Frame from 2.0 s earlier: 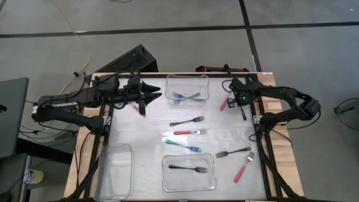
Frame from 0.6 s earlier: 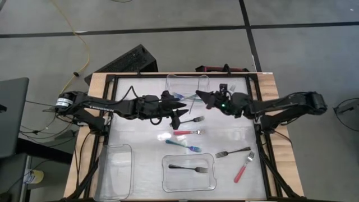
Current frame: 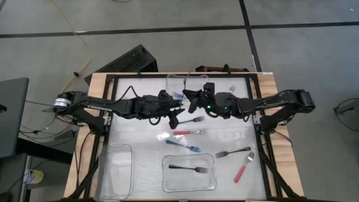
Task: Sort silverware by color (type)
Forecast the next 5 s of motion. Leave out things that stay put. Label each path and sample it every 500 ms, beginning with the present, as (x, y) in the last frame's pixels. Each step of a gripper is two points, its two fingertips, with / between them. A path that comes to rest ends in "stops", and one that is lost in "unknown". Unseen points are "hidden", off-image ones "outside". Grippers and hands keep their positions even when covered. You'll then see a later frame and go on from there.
black fork: (184, 90) (185, 90) (179, 94) (177, 97) (177, 101) (177, 105) (185, 125) (188, 153) (196, 173) (196, 176) (191, 170)
robot's left gripper: (184, 103)/(185, 107) (181, 101)/(181, 101) (172, 104)/(172, 104) (172, 110)/(172, 110) (171, 109)/(171, 109) (171, 112)/(171, 113) (157, 103)/(158, 109) (161, 101)/(161, 107) (164, 106)/(165, 111) (163, 117)/(164, 122) (159, 120)/(160, 126)
robot's right gripper: (183, 92)/(183, 92) (182, 93)/(183, 93) (190, 98)/(193, 91) (189, 92)/(191, 81) (186, 95)/(187, 86) (187, 92)/(187, 91) (201, 113)/(201, 113) (204, 141)/(204, 141) (213, 163)/(213, 163) (212, 164)/(212, 164) (205, 159)/(205, 159)

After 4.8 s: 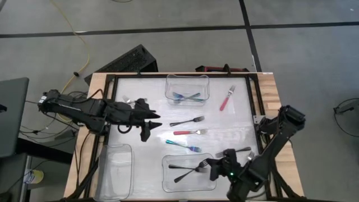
black fork: (191, 171) (191, 168) (196, 170) (198, 171) (196, 174) (188, 181) stops
red-handled fork: (190, 132) (190, 132) (190, 132) (190, 132) (190, 132) (190, 132) (190, 132) (190, 132) (189, 129) (188, 127) (189, 125)
robot's left gripper: (161, 117)/(162, 123) (159, 120)/(160, 127) (159, 120)/(160, 127) (159, 120)/(160, 126) (159, 117)/(161, 123) (152, 115)/(155, 121) (168, 120)/(169, 125) (193, 126)/(193, 131) (191, 134)/(191, 137) (192, 127)/(192, 127) (169, 124)/(169, 124)
robot's right gripper: (206, 159)/(207, 159) (203, 157)/(204, 157) (203, 159)/(205, 158) (206, 170)/(212, 164) (215, 164)/(219, 155) (206, 156)/(210, 146) (202, 137)/(205, 128) (221, 123)/(225, 114) (231, 121)/(234, 111) (229, 115)/(232, 106) (218, 114)/(221, 104)

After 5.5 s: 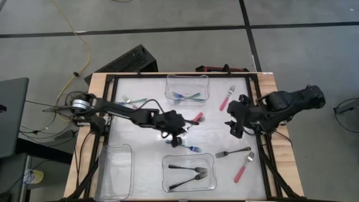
red-handled fork: (191, 124) (191, 124) (191, 124) (191, 124) (191, 124) (192, 124) (193, 124) (193, 124) (158, 149) (119, 172) (116, 170)
robot's left gripper: (186, 132)/(186, 132) (196, 122)/(198, 128) (198, 117)/(202, 124) (189, 122)/(193, 129) (187, 123)/(189, 127) (188, 122)/(190, 125) (188, 129)/(188, 130) (192, 121)/(192, 122) (157, 151)/(157, 151) (108, 172)/(108, 172) (112, 170)/(111, 170)
robot's right gripper: (225, 123)/(228, 113) (234, 138)/(237, 127) (237, 138)/(239, 128) (237, 136)/(240, 126) (237, 136)/(239, 126) (237, 136)/(239, 126) (237, 136)/(239, 126) (235, 133)/(238, 123) (224, 124)/(228, 114) (209, 114)/(214, 107) (199, 124)/(204, 117)

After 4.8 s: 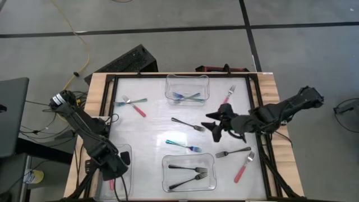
red-handled fork: (112, 171) (123, 169) stops
robot's left gripper: (110, 169)/(110, 169) (120, 167)/(116, 168) (128, 157)/(121, 162) (168, 131)/(168, 141) (176, 120)/(177, 129) (183, 124)/(182, 133) (183, 118)/(184, 127) (183, 114)/(185, 122) stops
robot's right gripper: (201, 122)/(206, 114) (199, 126)/(204, 118) (211, 125)/(215, 116) (227, 119)/(232, 111) (234, 148)/(239, 141) (243, 166)/(253, 161) (247, 172)/(256, 169) (249, 175)/(258, 171) (247, 172)/(255, 168) (241, 166)/(250, 163) (243, 165)/(252, 162)

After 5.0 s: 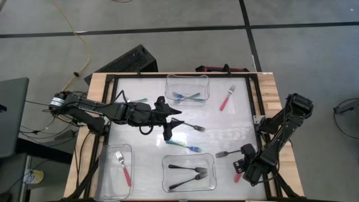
red-handled fork: (244, 167) (243, 166) (241, 162) (236, 153) (231, 144) (220, 137) (206, 132) (200, 133) (195, 133) (167, 116) (132, 145)
black fork: (233, 152) (233, 151) (232, 150) (230, 147) (227, 144) stops
robot's left gripper: (182, 113)/(184, 121) (182, 112)/(184, 120) (181, 112)/(184, 121) (180, 118)/(182, 126) (191, 132)/(192, 139) (203, 137)/(202, 144) (203, 137)/(202, 144) (204, 138)/(201, 145) (200, 140)/(199, 140) (168, 122)/(168, 122) (127, 152)/(128, 152)
robot's right gripper: (243, 165)/(252, 162) (241, 166)/(250, 163) (241, 162)/(248, 159) (238, 154)/(238, 154) (229, 146)/(229, 146) (216, 132)/(216, 132) (202, 133)/(202, 132) (194, 135)/(194, 134) (193, 133)/(193, 130) (202, 125)/(203, 115) (214, 140)/(212, 129)

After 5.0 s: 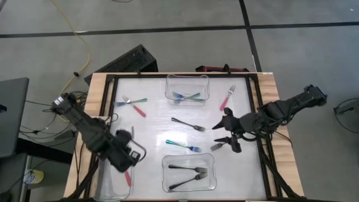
red-handled fork: (132, 145) (128, 160) (126, 168) (127, 171) stops
robot's left gripper: (127, 152)/(128, 152) (122, 167)/(123, 167) (113, 177)/(114, 177) (115, 179)/(116, 180) (117, 174)/(122, 180) (147, 165)/(146, 174) (185, 139)/(182, 147) (186, 97)/(188, 104) (172, 97)/(174, 105) (173, 112)/(173, 119) (173, 122)/(172, 130)
robot's right gripper: (214, 140)/(212, 129) (214, 141)/(213, 129) (212, 138)/(213, 127) (210, 134)/(211, 124) (209, 131)/(210, 121) (209, 131)/(211, 122) (215, 144)/(218, 135) (227, 125)/(231, 118) (231, 141)/(229, 132) (226, 149)/(224, 139) (223, 148)/(223, 142)

